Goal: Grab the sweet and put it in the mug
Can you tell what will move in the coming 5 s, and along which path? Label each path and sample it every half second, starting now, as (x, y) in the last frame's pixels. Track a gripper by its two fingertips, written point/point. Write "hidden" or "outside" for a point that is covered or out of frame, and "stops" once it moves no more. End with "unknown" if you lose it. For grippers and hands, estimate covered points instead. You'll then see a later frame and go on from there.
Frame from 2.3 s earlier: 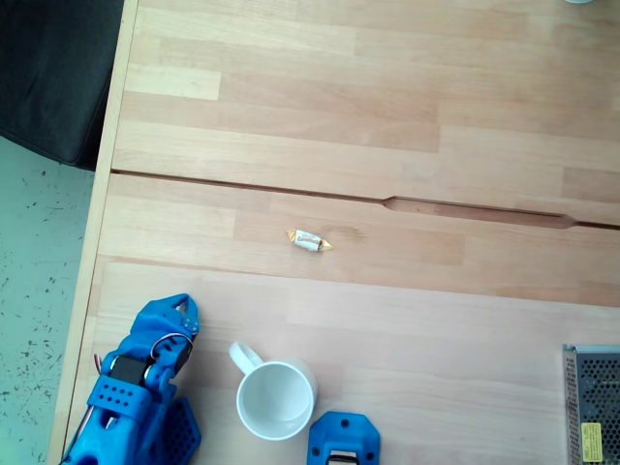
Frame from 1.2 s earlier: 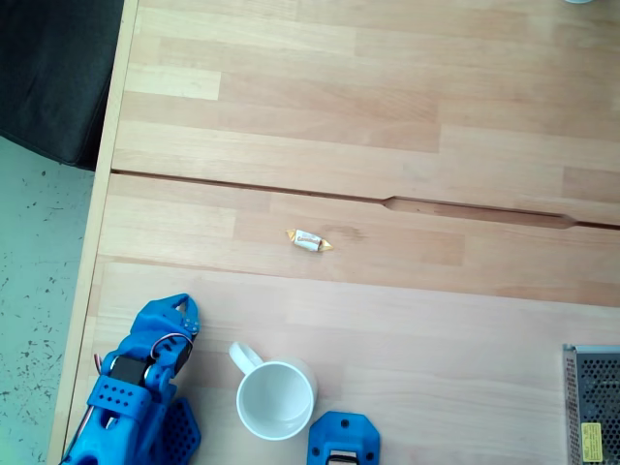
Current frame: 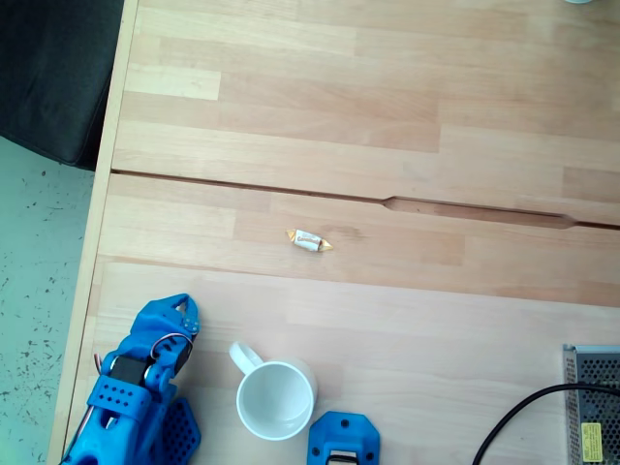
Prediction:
blue robot gripper: (189, 296)/(184, 294) (189, 296)/(184, 294) (189, 296)/(184, 294) (189, 296)/(184, 294) (189, 296)/(184, 294) (189, 296)/(184, 294) (189, 296)/(184, 294) (189, 294)/(184, 292) (190, 281)/(184, 279) (190, 268)/(185, 265) (193, 260)/(187, 257)

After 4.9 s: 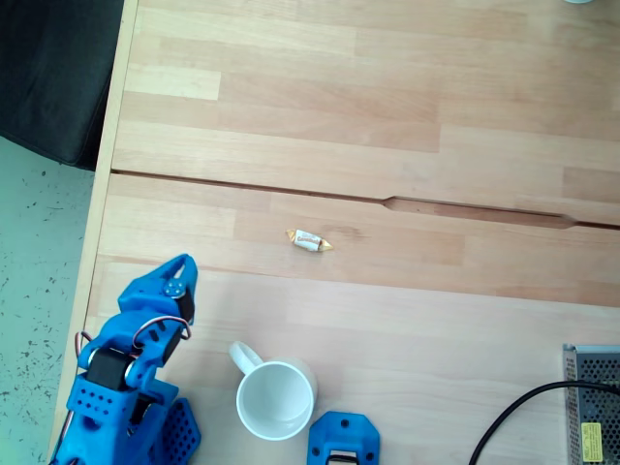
blue robot gripper: (191, 258)/(185, 255) (203, 268)/(197, 265) (215, 279)/(208, 275) (256, 288)/(251, 283) (273, 276)/(267, 271) (277, 260)/(271, 256) (275, 257)/(270, 258) (271, 252)/(266, 257) (265, 242)/(261, 248) (282, 242)/(277, 248) (291, 239)/(285, 246)

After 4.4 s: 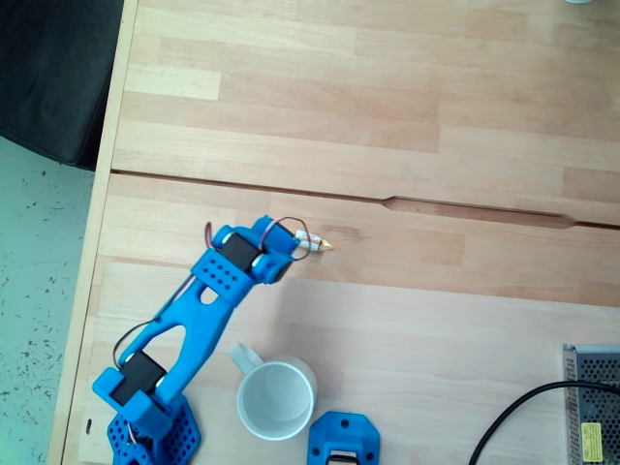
blue robot gripper: (280, 242)/(275, 248) (289, 240)/(284, 246) (299, 237)/(292, 244) (302, 238)/(295, 245) (301, 240)/(293, 247) (300, 242)/(292, 250) (303, 237)/(295, 245) (308, 232)/(300, 241) stops

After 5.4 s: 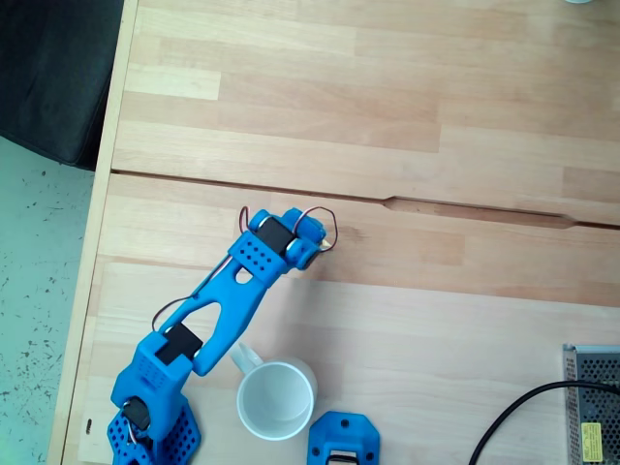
blue robot gripper: (310, 232)/(301, 240) (304, 225)/(296, 233) (299, 219)/(292, 228) (294, 214)/(287, 223) (290, 208)/(283, 218) (295, 203)/(287, 214) (289, 215)/(281, 224) (293, 211)/(286, 221) (277, 202)/(271, 212) (247, 189)/(245, 200) (226, 213)/(229, 222)

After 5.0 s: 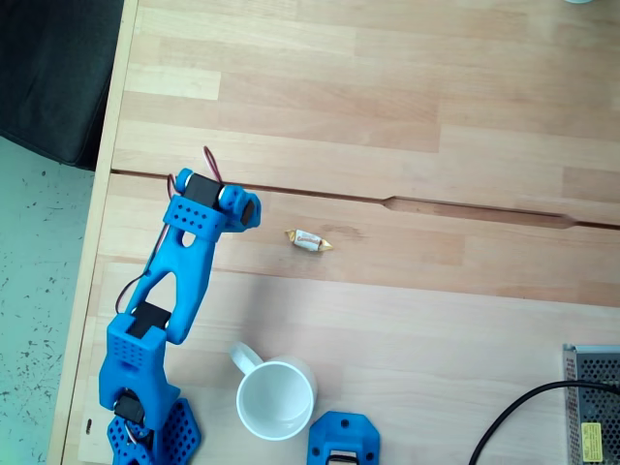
blue robot gripper: (226, 213)/(229, 222) (227, 215)/(228, 225) (228, 217)/(228, 228) (235, 223)/(231, 231) (246, 231)/(237, 235) (255, 237)/(244, 235) (262, 239)/(252, 231) (269, 242)/(260, 226) (266, 245)/(265, 224) (266, 244)/(267, 220) (306, 266)/(310, 239)

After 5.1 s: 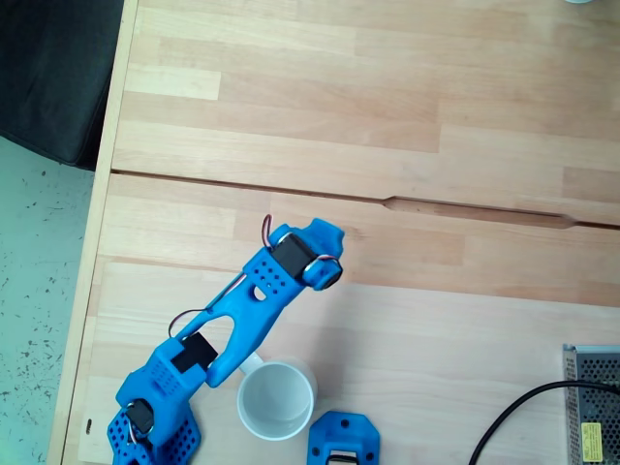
blue robot gripper: (315, 271)/(320, 244) (304, 261)/(308, 234) (293, 250)/(296, 223) (286, 243)/(288, 216) (294, 246)/(296, 220) (300, 249)/(302, 223) (303, 248)/(306, 223) (306, 242)/(309, 223) stops

